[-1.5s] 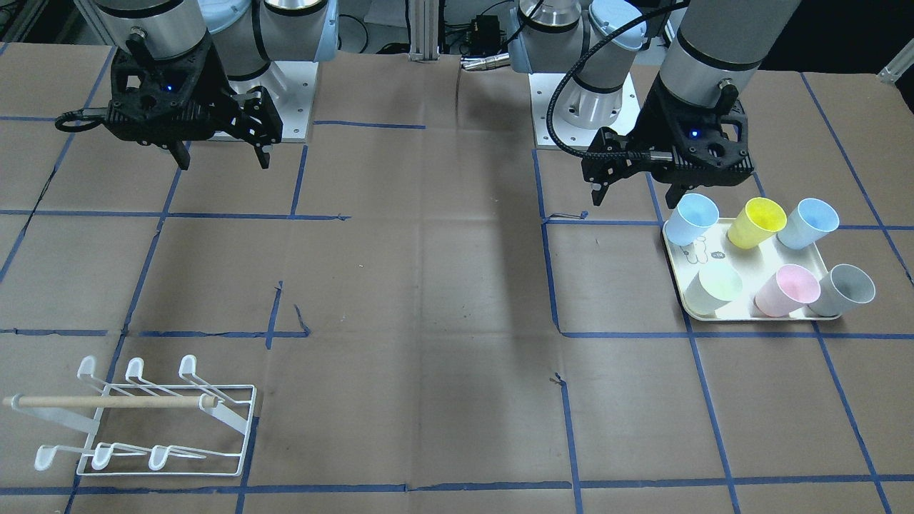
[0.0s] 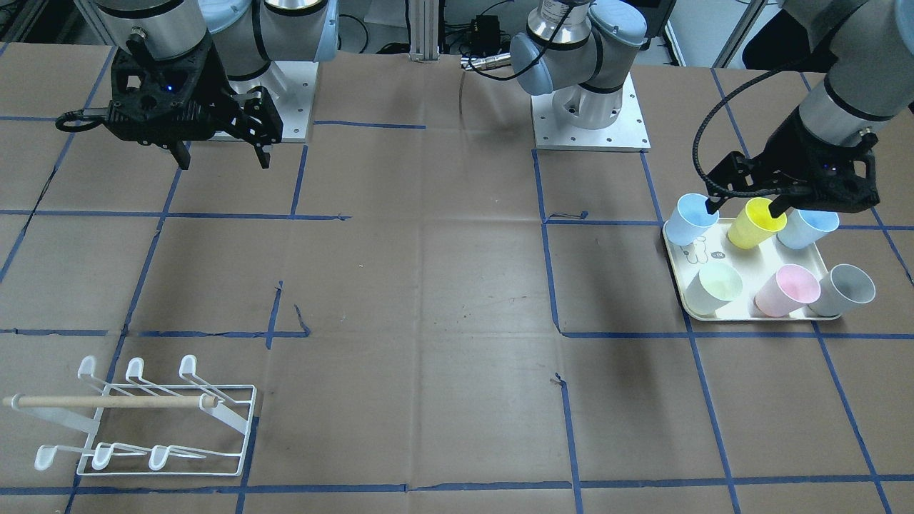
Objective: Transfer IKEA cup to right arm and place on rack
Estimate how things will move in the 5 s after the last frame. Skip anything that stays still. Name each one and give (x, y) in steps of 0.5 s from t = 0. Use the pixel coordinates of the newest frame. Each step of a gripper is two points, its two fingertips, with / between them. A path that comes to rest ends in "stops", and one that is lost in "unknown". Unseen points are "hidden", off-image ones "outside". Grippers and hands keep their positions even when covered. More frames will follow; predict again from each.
white cup: (713, 288) (713, 288) (713, 288) (713, 288) (713, 288) (713, 288) (718, 288) (743, 287) (767, 287) (790, 287) (755, 317)
robot's left gripper: (767, 212)/(709, 209) (785, 230)/(728, 228) (766, 263)/(713, 262) (737, 275)/(688, 273) (724, 277)/(677, 275) (720, 277)/(676, 275) (704, 278)/(692, 278) (720, 278)/(719, 278) (762, 264)/(761, 264) (767, 269)/(765, 268) (745, 294)/(744, 294)
robot's right gripper: (265, 165)/(192, 166) (265, 166)/(193, 167) (265, 166)/(193, 167) (265, 166)/(194, 167) (265, 167)/(193, 168) (266, 167)/(193, 168) (265, 167)/(193, 168) (265, 167)/(193, 168) (265, 167)/(193, 168) (264, 171)/(192, 172) (277, 198)/(201, 205)

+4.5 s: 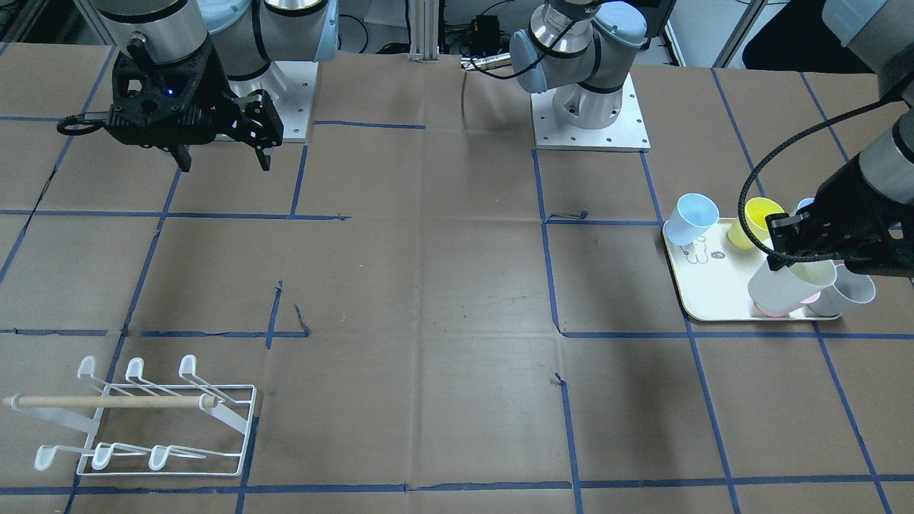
white cup: (790, 287) (754, 317) (691, 360) (628, 396) (568, 375) (507, 354) (457, 337) (451, 335) (449, 330) stops
robot's left gripper: (767, 269)/(765, 269) (745, 295)/(743, 294) (719, 346)/(717, 345) (610, 355)/(608, 354) (529, 325)/(528, 324) (493, 305)/(492, 303) (453, 300)/(452, 299) (449, 299)/(448, 297) (445, 294)/(444, 292) stops
robot's right gripper: (264, 171)/(192, 172) (277, 198)/(202, 205) (327, 234)/(261, 251) (368, 245)/(325, 267) (362, 242)/(356, 256) (359, 253)/(363, 264) (403, 278)/(400, 286) (411, 296)/(407, 302) (416, 317)/(411, 322) (431, 335)/(423, 337) (434, 343)/(426, 344)

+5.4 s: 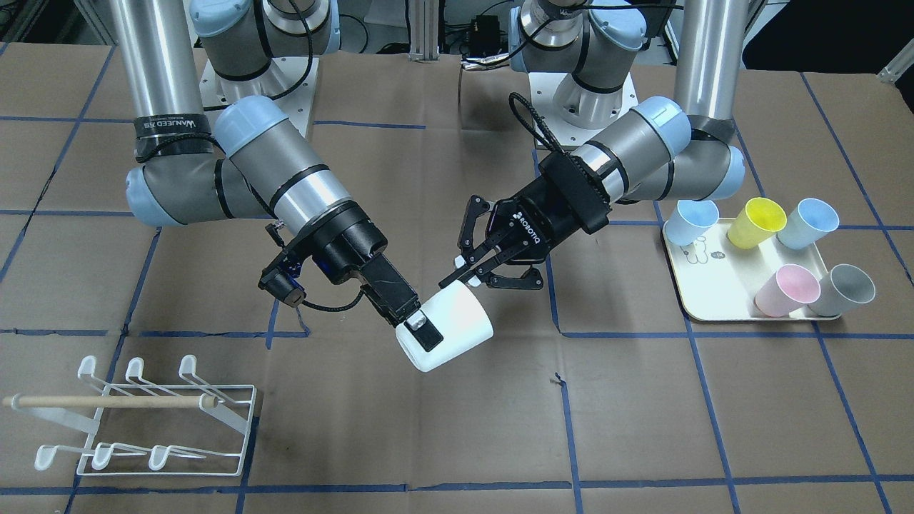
white cup: (444, 327) (445, 327) (445, 327) (446, 327) (437, 334) (420, 347) (346, 384) (255, 429) (202, 451) (162, 463) (122, 476)
robot's left gripper: (442, 291)/(441, 290) (443, 292)/(441, 291) (443, 293)/(441, 291) (451, 305)/(435, 283) (482, 299)/(435, 237) (546, 304)/(496, 247) (604, 347)/(550, 312) (636, 356)/(575, 351) (640, 273)/(574, 275) (669, 204)/(600, 201) (677, 199)/(607, 194)
robot's right gripper: (437, 348)/(429, 349) (448, 352)/(438, 352) (452, 357)/(444, 356) (453, 356)/(444, 356) (452, 357)/(444, 357) (435, 371)/(427, 371) (364, 411)/(347, 418) (273, 455)/(232, 468) (154, 492)/(88, 503) (123, 501)/(53, 507) (133, 507)/(68, 511)

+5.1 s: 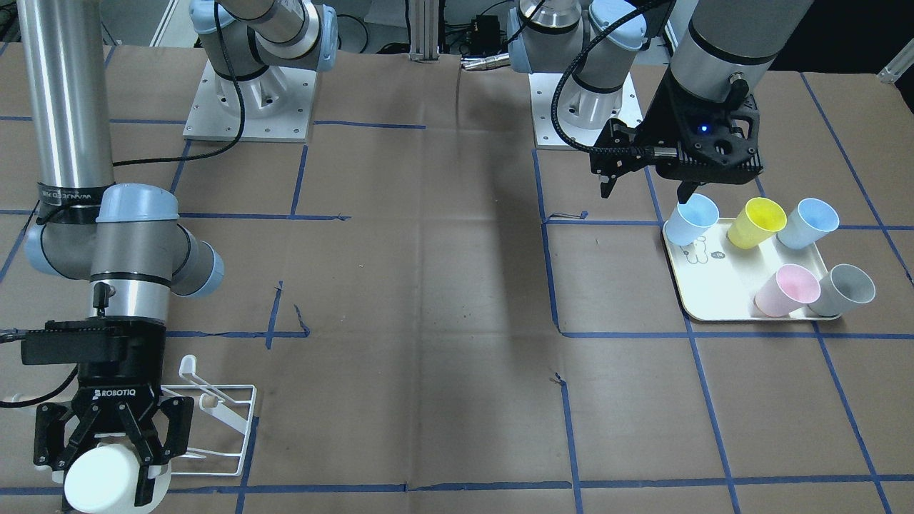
white cup: (116, 478) (127, 481) (141, 475) (157, 469) (172, 462) stops
light blue cup: (691, 218) (691, 218) (691, 218) (691, 218) (691, 218) (691, 218) (692, 219) (695, 219) (698, 220) (711, 229) (732, 245)
robot's left gripper: (677, 199)/(608, 194) (706, 189)/(639, 185) (750, 167)/(691, 164) (753, 148)/(700, 146) (743, 170)/(692, 169) (716, 199)/(669, 199) (706, 209)/(663, 211) (698, 209)/(662, 210) (684, 212)/(680, 212) (704, 208)/(703, 208) (742, 190)/(740, 190)
robot's right gripper: (136, 508)/(71, 512) (151, 506)/(90, 510) (162, 497)/(103, 501) (165, 495)/(105, 499) (176, 488)/(94, 494) (169, 482)/(80, 490) (227, 445)/(134, 462) (323, 390)/(242, 420) (397, 354)/(326, 392) (397, 356)/(348, 389) (411, 347)/(382, 378)

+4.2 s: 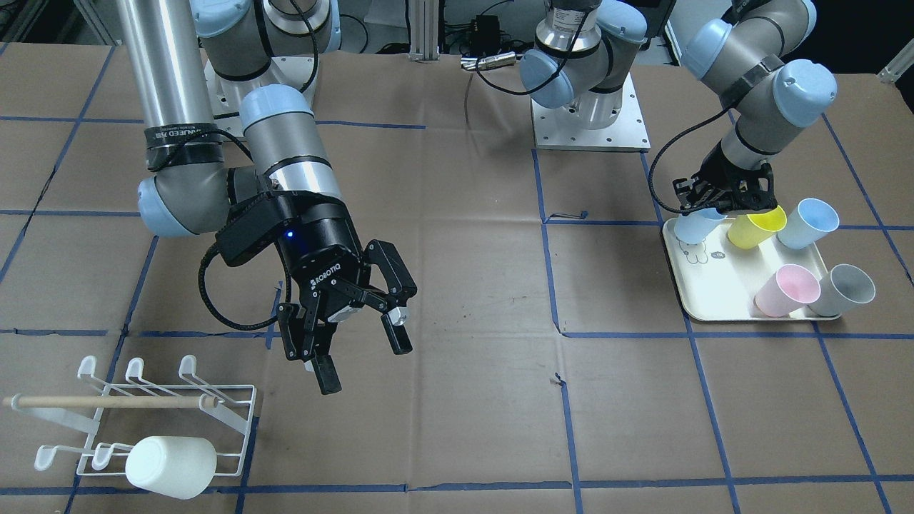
light blue cup: (700, 220) (720, 236) (740, 251) (754, 268) (708, 294) (661, 319) (614, 338) (560, 326) (513, 316) (506, 316) (498, 316)
robot's left gripper: (687, 212)/(686, 212) (721, 200)/(719, 200) (753, 195)/(751, 195) (742, 244)/(740, 243) (703, 292)/(701, 291) (657, 331)/(655, 329) (602, 298)/(600, 296) (574, 273)/(572, 272) (498, 283)/(497, 281) (471, 275)/(470, 273) (491, 283)/(489, 281)
robot's right gripper: (398, 354)/(336, 391) (406, 350)/(365, 384) (413, 345)/(393, 372) (427, 338)/(417, 360) (432, 332)/(423, 355) (431, 333)/(422, 355) (430, 335)/(422, 357) (430, 337)/(422, 358) (431, 342)/(424, 360) (424, 344)/(419, 361) (401, 351)/(401, 364)

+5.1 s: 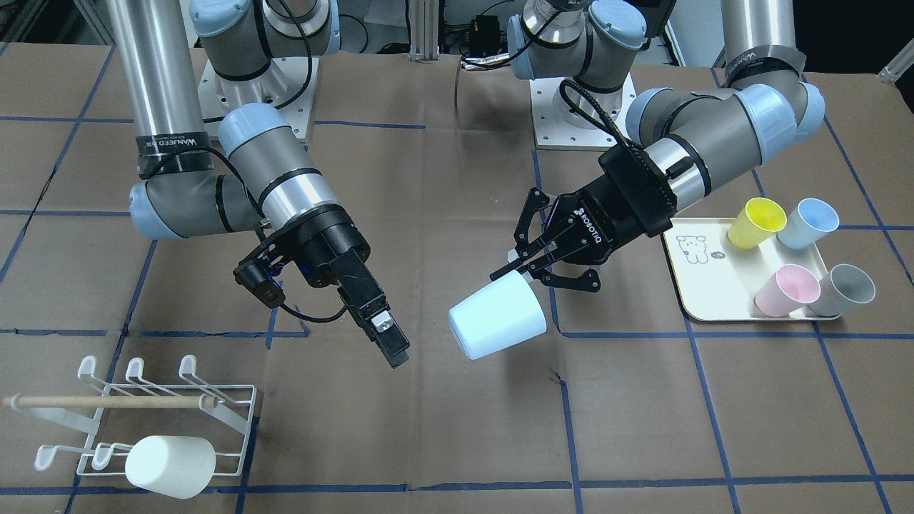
robot's right gripper: (400, 352)/(402, 363) (399, 353)/(408, 359) (428, 343)/(432, 350) (441, 346)/(444, 354) (443, 352)/(445, 357) (451, 354)/(452, 358) (469, 348)/(469, 353) (474, 347)/(476, 350) (478, 350)/(479, 352) stops

